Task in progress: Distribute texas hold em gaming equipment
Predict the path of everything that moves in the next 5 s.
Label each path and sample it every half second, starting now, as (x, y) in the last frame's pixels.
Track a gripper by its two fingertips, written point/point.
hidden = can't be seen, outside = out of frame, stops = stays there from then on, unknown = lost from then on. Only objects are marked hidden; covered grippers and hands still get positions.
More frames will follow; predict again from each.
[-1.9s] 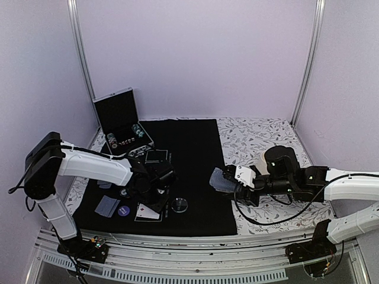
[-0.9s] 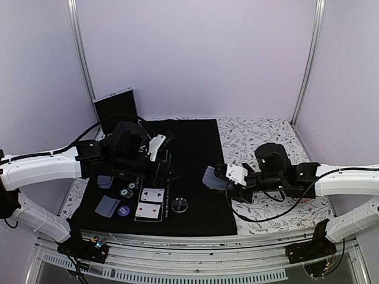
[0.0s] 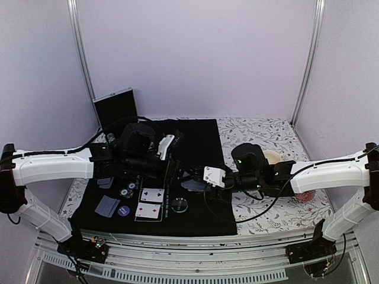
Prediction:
blue-backed card deck: (194, 182) (194, 182) (193, 182) (192, 182) (192, 181) (192, 180) (192, 181) (192, 181) (192, 181) (197, 180) (202, 180)
queen playing card: (193, 181) (193, 181) (193, 181) (191, 180) (190, 180) (191, 180) (191, 180) (191, 180) (188, 178) (171, 166) (154, 154)
left gripper: (193, 173)/(191, 179) (193, 173)/(191, 179) (191, 174)/(189, 179) (187, 175)/(186, 178) (185, 176)/(185, 179) (186, 177)/(185, 180) (178, 171)/(177, 174) (181, 174)/(179, 177) (178, 173)/(177, 176) (163, 161)/(162, 164) (149, 148)/(148, 151)
right gripper: (194, 173)/(197, 192) (194, 173)/(197, 192) (194, 174)/(198, 192) (195, 174)/(198, 193) (195, 174)/(198, 193) (195, 173)/(198, 192) (195, 174)/(198, 193) (195, 174)/(198, 193) (195, 174)/(199, 193) (198, 174)/(202, 193) (202, 173)/(206, 192)

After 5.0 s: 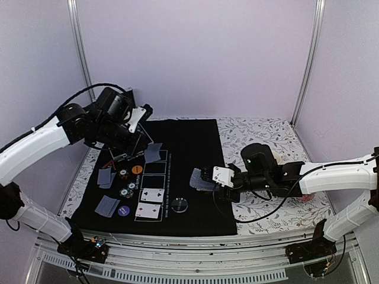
blue-backed card deck: (203, 180) (205, 180) (206, 182) (208, 181) (210, 181) (211, 181) (211, 182) (210, 183) (212, 180) (214, 182) (215, 183)
queen playing card: (153, 153) (145, 164) (143, 176) (148, 181) (153, 181) stops
left gripper: (147, 147)/(146, 150) (141, 164)/(139, 166) (147, 174)/(145, 176) (158, 178)/(155, 180) (171, 176)/(165, 175) (156, 168)/(151, 167) (151, 173)/(146, 173) (152, 182)/(147, 183) (156, 178)/(151, 178) (162, 184)/(156, 183) (164, 176)/(159, 175)
right gripper: (202, 173)/(206, 192) (204, 173)/(208, 192) (205, 176)/(209, 195) (208, 175)/(210, 194) (211, 174)/(213, 194) (212, 175)/(213, 194) (212, 175)/(213, 195) (211, 176)/(213, 196) (214, 173)/(215, 194) (215, 175)/(216, 196) (217, 175)/(218, 196)

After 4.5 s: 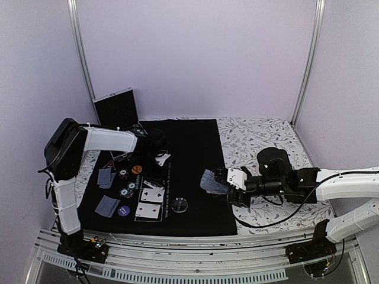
blue-backed card deck: (214, 182) (216, 183) (218, 182) (219, 182) (220, 182) (220, 182) (222, 180) (221, 181) (220, 183) (220, 185) (221, 187)
left gripper: (162, 185)/(156, 183) (164, 175)/(159, 175) (159, 165)/(154, 164) (149, 175)/(144, 174) (144, 170)/(139, 170) (138, 154)/(131, 156) (120, 158)/(112, 161) (113, 163)/(104, 165) (114, 165)/(105, 168) (115, 167)/(106, 170) (116, 169)/(107, 172)
right gripper: (216, 175)/(216, 196) (217, 176)/(218, 196) (220, 175)/(220, 196) (221, 175)/(221, 195) (221, 175)/(221, 195) (221, 175)/(221, 196) (227, 174)/(225, 194) (226, 174)/(224, 194) (223, 175)/(221, 197) (222, 177)/(222, 199) (221, 179)/(223, 201)

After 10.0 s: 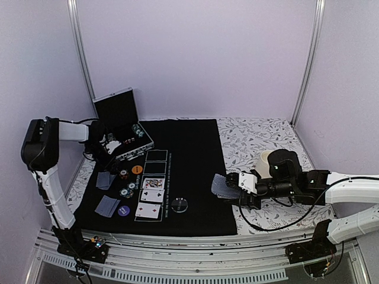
red and black triangular marker: (112, 168) (113, 168) (112, 169) (111, 169) (110, 170) (116, 169) (130, 169) (143, 168) (148, 171) (154, 191) (132, 210)
left gripper: (117, 169)/(111, 172) (118, 169)/(112, 172) (117, 169)/(111, 172) (117, 169)/(111, 172) (115, 170)/(109, 172) (120, 170)/(114, 172) (133, 168)/(127, 171) (146, 167)/(139, 170) (152, 169)/(145, 173) (159, 190)/(151, 195) (138, 210)/(129, 211)
right gripper: (227, 179)/(226, 201) (227, 179)/(226, 200) (228, 178)/(226, 200) (229, 178)/(227, 200) (229, 177)/(227, 199) (229, 177)/(228, 200) (229, 177)/(228, 200) (230, 177)/(228, 200) (232, 175)/(231, 198) stops

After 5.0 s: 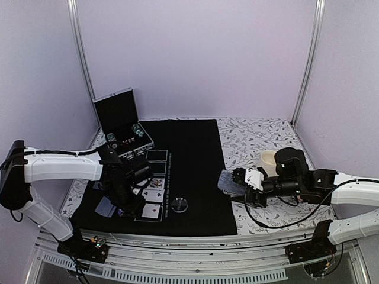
blue-backed card deck: (232, 183) (232, 183) (231, 183) (229, 183) (226, 182) (221, 181) (219, 181) stops
left gripper: (136, 212)/(127, 212) (132, 211)/(124, 212) (133, 208)/(125, 208) (151, 188)/(144, 192) (176, 171)/(171, 177) (209, 168)/(205, 174) (215, 171)/(212, 177) (218, 172)/(215, 178) (216, 172)/(213, 177) (213, 171)/(211, 175) (210, 171)/(209, 174)
right gripper: (233, 175)/(232, 198) (233, 175)/(232, 198) (233, 175)/(231, 198) (230, 175)/(231, 198) (225, 174)/(229, 197) (220, 172)/(224, 194) (219, 170)/(224, 192) stops

